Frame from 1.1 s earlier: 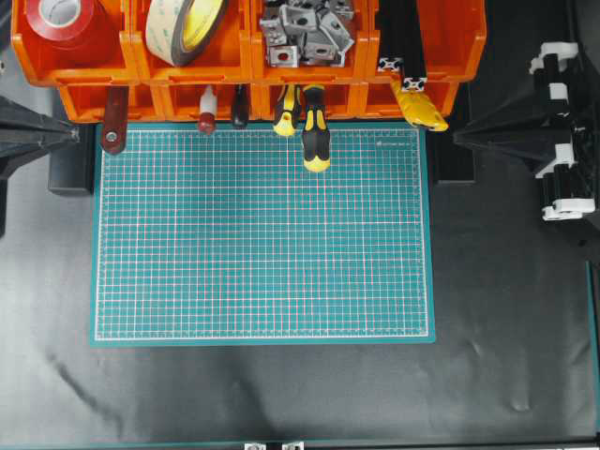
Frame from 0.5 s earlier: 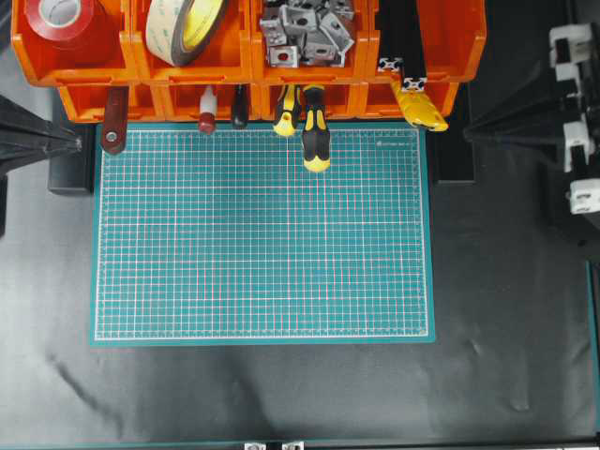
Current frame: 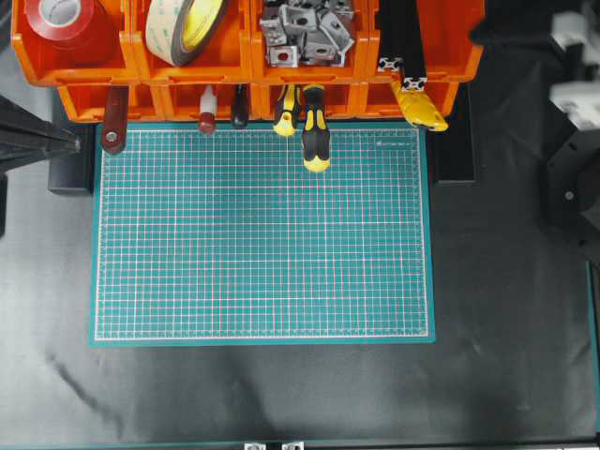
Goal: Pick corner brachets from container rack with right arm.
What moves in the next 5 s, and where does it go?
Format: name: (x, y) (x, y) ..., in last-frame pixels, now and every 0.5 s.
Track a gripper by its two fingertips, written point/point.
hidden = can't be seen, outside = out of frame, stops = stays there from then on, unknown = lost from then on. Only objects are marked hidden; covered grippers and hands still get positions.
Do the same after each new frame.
silver corner bracket: (299, 20) (299, 20) (299, 20) (299, 20) (299, 20) hidden hidden hidden hidden (388, 207) hidden
robot's left gripper: (82, 134)/(82, 142) (76, 132)/(75, 140) (75, 132)/(74, 139) (76, 132)/(75, 139) (76, 132)/(76, 139) (75, 131)/(75, 139) (74, 131)/(73, 139) (73, 131)/(72, 138) (71, 130)/(71, 137) (63, 127)/(62, 135) (49, 131)/(47, 139)
robot's right gripper: (470, 31)/(472, 18) outside (313, 54)/outside (298, 46)/outside (288, 32)/outside (286, 26)/outside (277, 4)/outside outside (327, 83)/(327, 40) (381, 225)/(377, 186) (367, 308)/(360, 278)

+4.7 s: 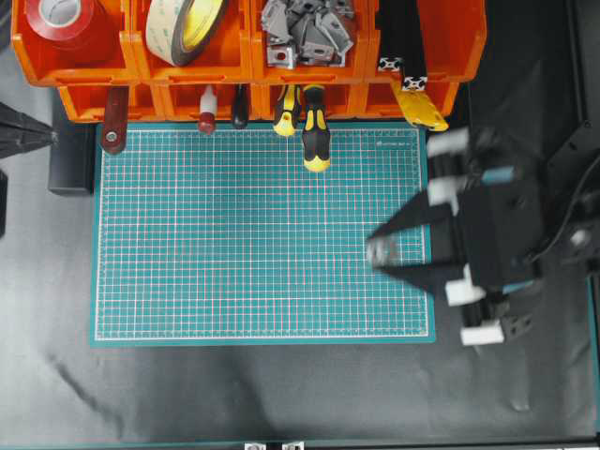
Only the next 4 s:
silver corner bracket: (382, 250) hidden hidden hidden (260, 281) stops
robot's left gripper: (55, 124)/(54, 132) (46, 130)/(45, 138) (59, 136)/(58, 144) (56, 136)/(55, 144) (56, 135)/(55, 143) (56, 138)/(55, 146) (44, 136)/(43, 144) (42, 136)/(40, 144) (32, 135)/(30, 143)
robot's right gripper: (381, 275)/(374, 240) (350, 312)/(343, 285) (291, 296)/(283, 273) (276, 292)/(269, 268) (280, 309)/(260, 250) (298, 324)/(282, 263) (374, 315)/(363, 243) (487, 263)/(471, 192) (508, 251)/(491, 181)

